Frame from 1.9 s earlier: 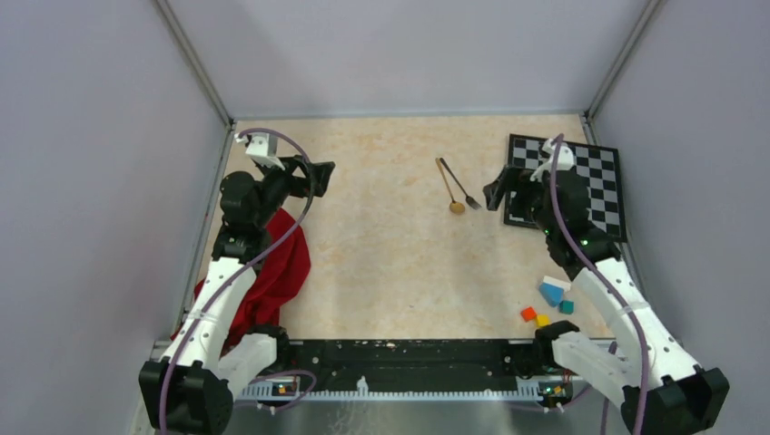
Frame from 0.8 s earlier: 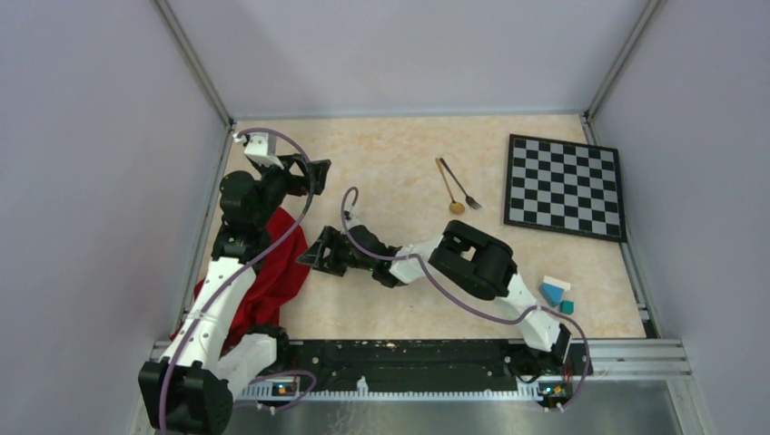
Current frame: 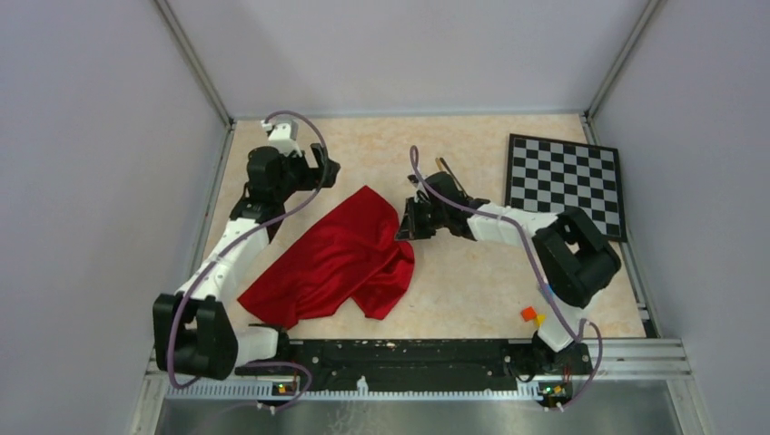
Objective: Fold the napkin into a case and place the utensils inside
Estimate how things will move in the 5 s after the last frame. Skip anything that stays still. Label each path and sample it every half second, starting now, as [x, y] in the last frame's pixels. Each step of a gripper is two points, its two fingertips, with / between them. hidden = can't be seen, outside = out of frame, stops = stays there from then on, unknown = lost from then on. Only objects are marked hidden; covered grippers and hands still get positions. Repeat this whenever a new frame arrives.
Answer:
red cloth napkin: [337, 261] [351, 264] [362, 261] [383, 255] [386, 255] [386, 255] [387, 254] [387, 251] [388, 251] [389, 251] [358, 202]
robot's left gripper: [309, 167]/[338, 165] [316, 215]/[347, 209] [311, 261]/[339, 247] [359, 244]/[384, 234] [330, 230]/[358, 221] [298, 234]/[328, 223] [291, 234]/[320, 220] [283, 242]/[306, 224] [286, 235]/[309, 222] [297, 229]/[297, 229] [237, 156]/[237, 156]
robot's right gripper: [396, 239]/[396, 239] [424, 244]/[437, 241] [383, 201]/[402, 196] [418, 238]/[421, 238] [421, 212]/[445, 210] [428, 200]/[447, 199] [430, 200]/[448, 199] [435, 195]/[436, 195] [435, 194]/[435, 194] [433, 195]/[433, 195] [412, 160]/[412, 160]

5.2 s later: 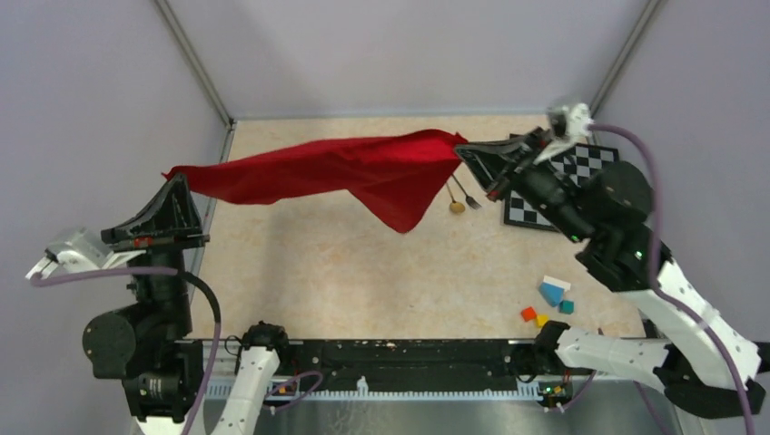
red cloth napkin: [339, 172] [345, 202] [345, 212] [337, 191] stops
robot's left gripper: [180, 168]/[180, 168] [197, 124]/[197, 124] [258, 146]/[265, 143] [273, 178]/[300, 164] [333, 227]/[358, 222] [326, 223]/[351, 223] [330, 237]/[354, 237] [324, 237]/[347, 239] [309, 232]/[337, 229] [314, 234]/[341, 227] [309, 226]/[337, 220]
robot's right gripper: [453, 144]/[453, 144] [426, 118]/[426, 118] [382, 122]/[403, 118] [407, 186]/[433, 183] [405, 220]/[425, 227] [401, 216]/[418, 224] [410, 222]/[426, 229] [416, 223]/[417, 224] [413, 208]/[433, 213] [410, 221]/[428, 226] [387, 200]/[401, 203]

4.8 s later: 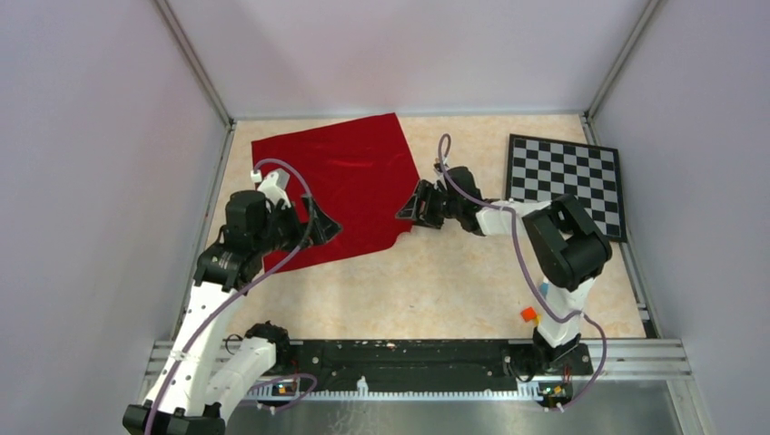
red cloth napkin: [336, 191] [338, 192] [337, 192] [335, 192] [334, 192] [334, 192] [336, 193] [354, 206] stops
robot's left gripper: [313, 233]/[340, 226] [308, 225]/[337, 220] [310, 228]/[338, 223] [308, 227]/[337, 222] [308, 225]/[337, 221] [301, 229]/[330, 221] [296, 234]/[326, 225] [298, 234]/[327, 224] [322, 239]/[349, 228] [315, 249]/[340, 233] [309, 249]/[333, 232]
robot's right gripper: [396, 216]/[409, 221] [410, 197]/[426, 203] [413, 219]/[431, 226] [393, 194]/[406, 200] [414, 207]/[430, 212] [367, 204]/[385, 202] [376, 210]/[392, 205] [408, 223]/[425, 219] [450, 232]/[470, 231] [405, 229]/[430, 222] [412, 231]/[437, 225]

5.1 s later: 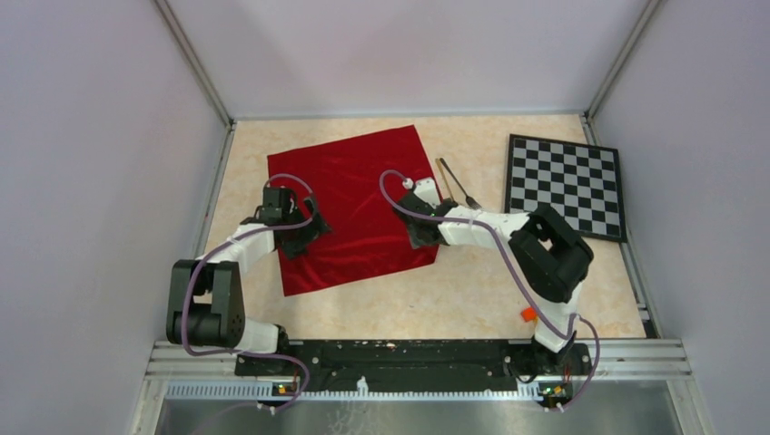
robot's left gripper: [307, 250]/[331, 232] [308, 252]/[333, 236] [314, 250]/[338, 236] [317, 264]/[342, 250] [317, 263]/[341, 249] [317, 263]/[342, 250] [317, 260]/[341, 247] [310, 262]/[336, 248] [283, 289]/[298, 272] [278, 304]/[289, 288] [279, 299]/[287, 287]
robot's right gripper: [425, 237]/[450, 230] [438, 239]/[464, 235] [437, 242]/[461, 245] [448, 250]/[466, 255] [442, 244]/[460, 250] [444, 249]/[459, 254] [444, 252]/[458, 257] [446, 250]/[447, 250] [430, 241]/[430, 241] stops

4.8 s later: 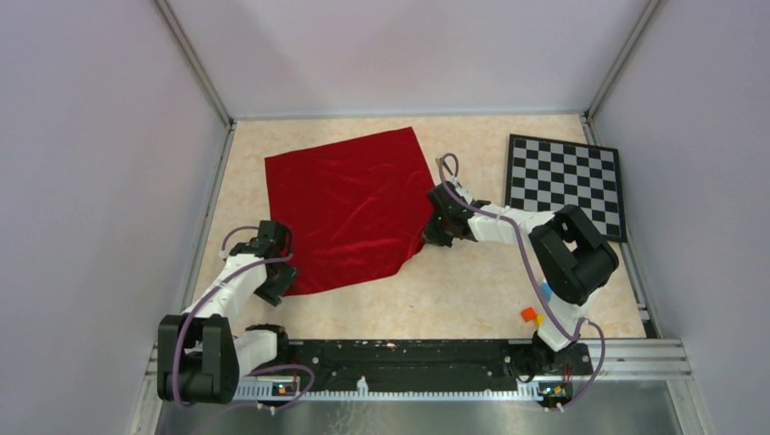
red cloth napkin: [350, 213] [349, 213] [348, 203] [313, 219] [330, 231] [355, 218] [371, 211] [373, 217] [370, 220] [364, 225] [360, 228]
robot's left gripper: [278, 301]/[289, 285] [282, 294]/[283, 291] [272, 239]/[272, 239] [176, 189]/[176, 189] [232, 125]/[232, 125] [284, 163]/[284, 163] [294, 170]/[294, 170] [308, 219]/[308, 219] [309, 248]/[309, 248] [289, 242]/[289, 242] [278, 240]/[278, 240]
robot's right gripper: [425, 240]/[425, 240] [430, 243]/[430, 243] [430, 233]/[430, 233] [444, 179]/[444, 179] [426, 127]/[426, 127] [405, 142]/[405, 142] [419, 163]/[419, 163] [433, 187]/[433, 187] [435, 213]/[435, 213] [423, 227]/[424, 227] [429, 219]/[429, 219]

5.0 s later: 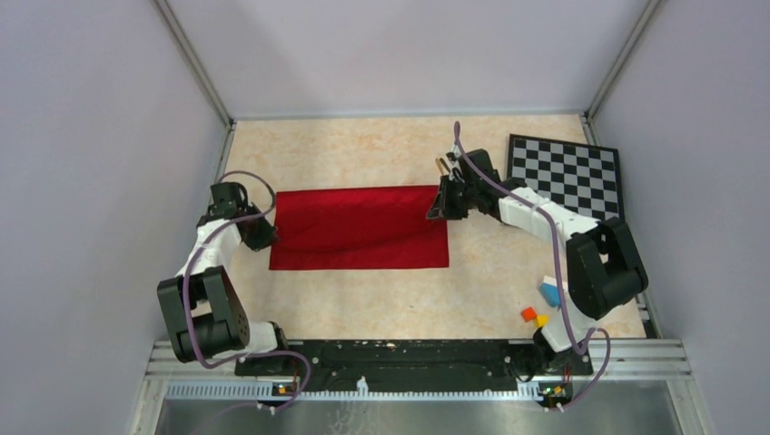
robot's left gripper: [278, 239]/[278, 239] [284, 256]/[284, 256] [280, 257]/[280, 257] [280, 261]/[280, 261] [280, 261]/[280, 261] [262, 261]/[279, 246] [281, 255]/[301, 237] [275, 244]/[297, 225] [293, 199]/[308, 180] [285, 197]/[303, 179] [281, 198]/[299, 180]
robot's right gripper: [428, 217]/[428, 217] [434, 239]/[434, 240] [433, 241]/[434, 241] [434, 248]/[434, 248] [433, 251]/[433, 251] [442, 254]/[457, 254] [423, 251]/[435, 252] [419, 241]/[434, 242] [412, 198]/[425, 202] stops

